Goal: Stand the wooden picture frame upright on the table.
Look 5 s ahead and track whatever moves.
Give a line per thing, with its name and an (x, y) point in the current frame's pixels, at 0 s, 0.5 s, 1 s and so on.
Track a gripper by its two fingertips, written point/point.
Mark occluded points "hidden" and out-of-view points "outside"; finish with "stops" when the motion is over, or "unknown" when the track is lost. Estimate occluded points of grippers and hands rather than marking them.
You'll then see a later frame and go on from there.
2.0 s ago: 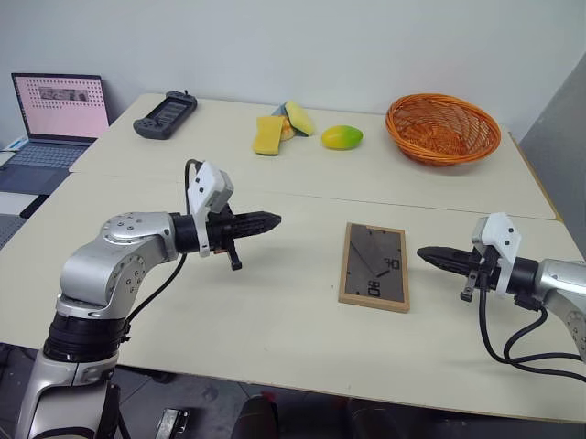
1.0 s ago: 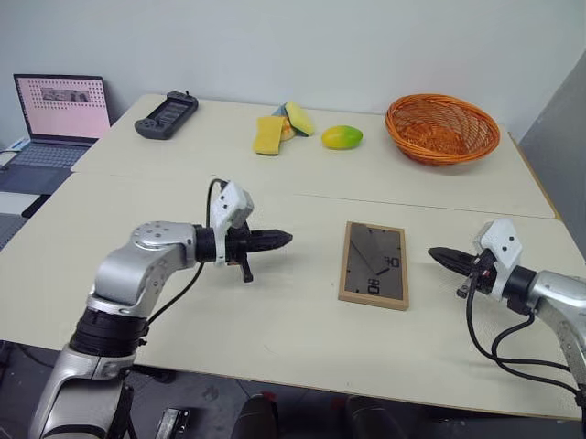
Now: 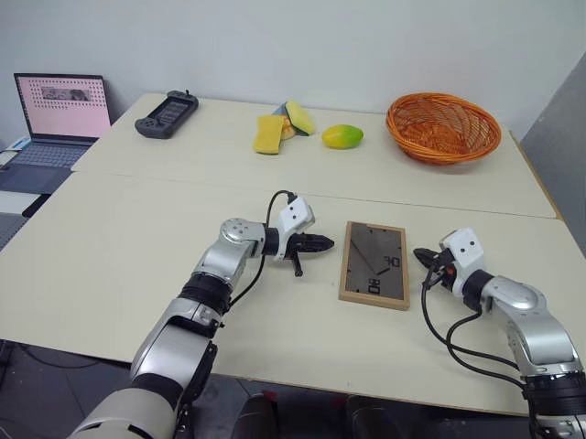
wooden picture frame: (374, 266) (372, 266) (368, 264) (367, 264) (367, 264) (367, 264) (367, 264) (367, 264) (366, 264) (352, 261) (352, 259)
left gripper: (334, 243)/(333, 242) (335, 248)/(335, 246) (330, 248)/(329, 246) (319, 247)/(318, 246) (313, 268)/(311, 269) (322, 275)/(318, 276) (335, 266)/(320, 276) (341, 263)/(324, 278) (347, 276)/(328, 287) (349, 272)/(331, 282) (348, 270)/(333, 278)
right gripper: (413, 252)/(415, 250) (404, 258)/(406, 256) (397, 259)/(398, 257) (407, 267)/(408, 265) (416, 267)/(417, 265) (412, 269)/(414, 268) (410, 275)/(411, 273) (400, 277)/(402, 275) (397, 275)/(399, 273) (384, 269)/(386, 267) (383, 271)/(385, 269)

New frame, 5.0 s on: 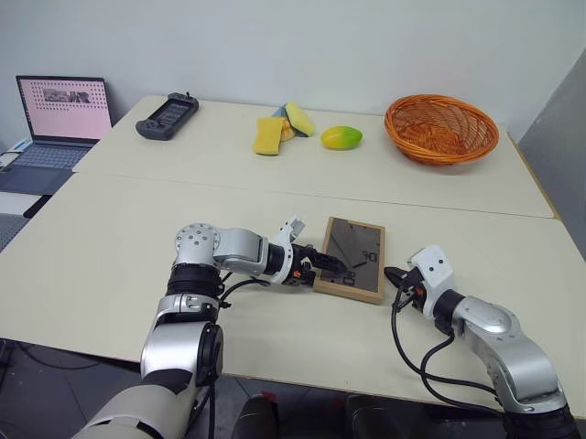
wooden picture frame: (352, 260) (358, 252) (346, 235) (352, 166) (350, 171) (363, 170) (359, 168) (355, 166) (357, 163) (363, 160) (351, 169)
left gripper: (348, 270)/(333, 278) (345, 265)/(335, 271) (334, 248)/(324, 253) (325, 199)/(318, 194) (321, 206)/(315, 195) (330, 205)/(321, 193) (327, 198)/(319, 187) (323, 191)/(315, 180) (325, 188)/(317, 177) (330, 186)/(320, 175) (324, 190)/(313, 187)
right gripper: (383, 271)/(385, 269) (388, 270)/(390, 268) (391, 271)/(393, 269) (407, 220)/(411, 216) (380, 150)/(394, 134) (362, 153)/(374, 141) (364, 161)/(376, 150) (366, 171)/(376, 163) (375, 181)/(386, 173) (394, 198)/(409, 187) (406, 213)/(420, 193)

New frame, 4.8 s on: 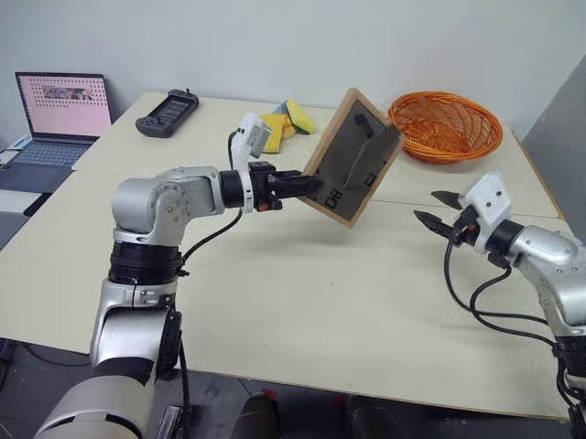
wooden picture frame: (351, 157) (351, 187) (352, 194) (355, 202) (359, 205) (361, 205) (358, 209) (349, 215) (337, 189) (316, 198) (301, 226)
left gripper: (324, 183)/(313, 177) (325, 201)/(313, 201) (326, 207)/(314, 208) (331, 212)/(318, 214) (333, 213)/(320, 216) (334, 212)/(318, 217) (336, 207)/(315, 216) (313, 206)/(290, 198) (280, 212)/(255, 192) (268, 242)/(243, 217) (259, 267)/(236, 234)
right gripper: (414, 211)/(431, 193) (395, 215)/(404, 193) (394, 210)/(407, 183) (386, 209)/(390, 180) (388, 204)/(386, 179) (390, 200)/(387, 178) (388, 203)/(385, 182) (378, 210)/(376, 189) (344, 213)/(352, 198) (309, 241)/(324, 229) (294, 268)/(310, 255)

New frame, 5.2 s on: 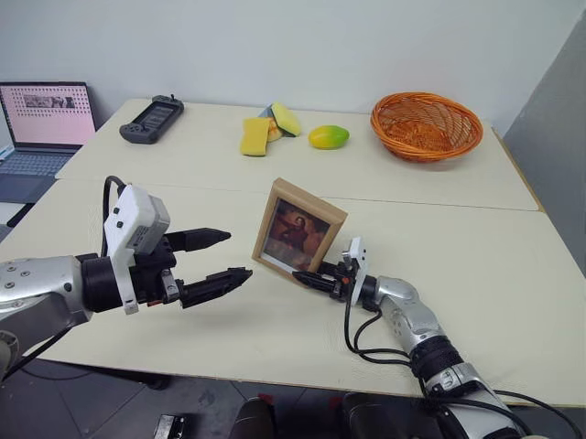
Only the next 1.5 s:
left gripper: (253, 272)/(231, 235) (259, 267)/(237, 231) (265, 263)/(243, 227) (271, 255)/(249, 221)
right gripper: (292, 273)/(307, 262) (296, 277)/(308, 261) (299, 281)/(309, 259) (301, 284)/(309, 259)

